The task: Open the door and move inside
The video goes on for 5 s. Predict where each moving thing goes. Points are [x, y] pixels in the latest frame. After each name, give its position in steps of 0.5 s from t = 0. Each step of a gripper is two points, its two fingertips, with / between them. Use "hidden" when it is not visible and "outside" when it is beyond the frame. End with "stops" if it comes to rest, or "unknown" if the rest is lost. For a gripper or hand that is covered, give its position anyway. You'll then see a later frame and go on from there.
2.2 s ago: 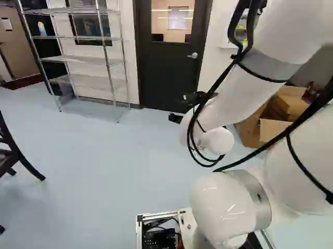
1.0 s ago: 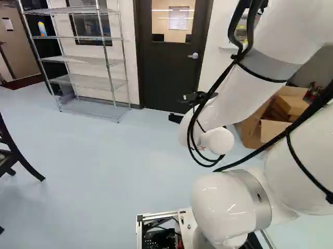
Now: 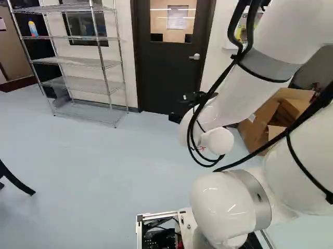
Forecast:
dark door with window: [170, 58] [170, 59] [170, 60] [164, 61] [147, 62] [132, 64] [131, 66] [131, 68] [131, 70] [131, 72] [131, 74]

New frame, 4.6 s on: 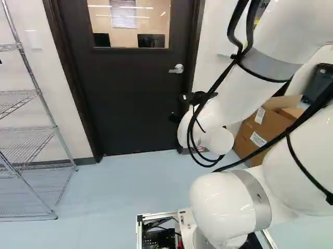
dark door with window: [131, 73] [131, 75] [130, 77] [128, 79] stops
robot's right gripper: [172, 113]/[195, 112] [172, 113]/[195, 112] [172, 113]/[195, 112] [172, 113]/[195, 112] [172, 112]/[194, 111] [171, 104]/[194, 104] [169, 96]/[191, 95] [167, 88]/[189, 88] [165, 81]/[186, 80] [162, 74]/[184, 74] [159, 72]/[179, 72]

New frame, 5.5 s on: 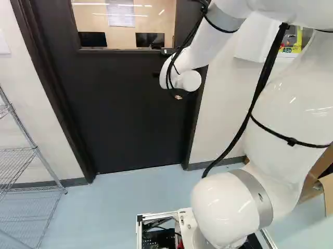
robot's right gripper: [156, 73]/[176, 72] [156, 79]/[175, 78] [156, 84]/[175, 83] [156, 89]/[174, 88] [156, 94]/[174, 93] [156, 96]/[175, 94] [159, 94]/[179, 92] [160, 89]/[181, 88] [160, 83]/[181, 82] [160, 76]/[182, 76] [162, 69]/[183, 69]

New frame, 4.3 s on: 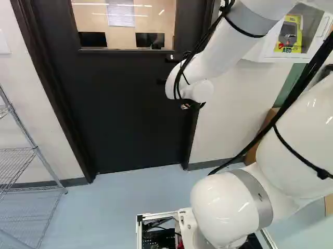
robot's right gripper: [160, 79]/[182, 79] [161, 72]/[182, 71] [162, 70]/[183, 70] [162, 75]/[181, 74] [161, 80]/[181, 80] [161, 86]/[180, 85] [161, 90]/[180, 89] [165, 89]/[183, 90] [168, 88]/[186, 93] [164, 86]/[181, 91] [162, 84]/[178, 89]

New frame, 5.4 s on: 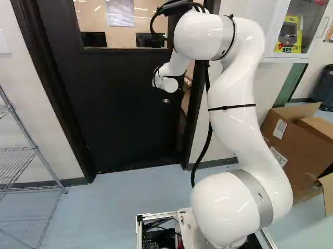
dark door with window: [123, 77] [122, 77] [120, 76] [119, 75] [117, 75] stops
robot's right gripper: [160, 82]/[176, 87] [157, 81]/[172, 85] [150, 80]/[165, 84] [140, 82]/[155, 83] [138, 82]/[154, 82] [138, 84]/[154, 84] [139, 86]/[156, 86] [142, 88]/[159, 88] [145, 91]/[163, 90] [148, 94]/[166, 92] [150, 97]/[169, 94]

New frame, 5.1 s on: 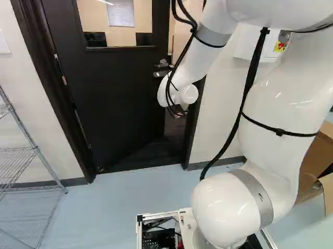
dark door with window: [115, 74] [115, 74] [115, 74] [114, 75] [116, 76] [117, 77] [118, 78] [120, 80] [122, 82] [124, 84] [126, 86]

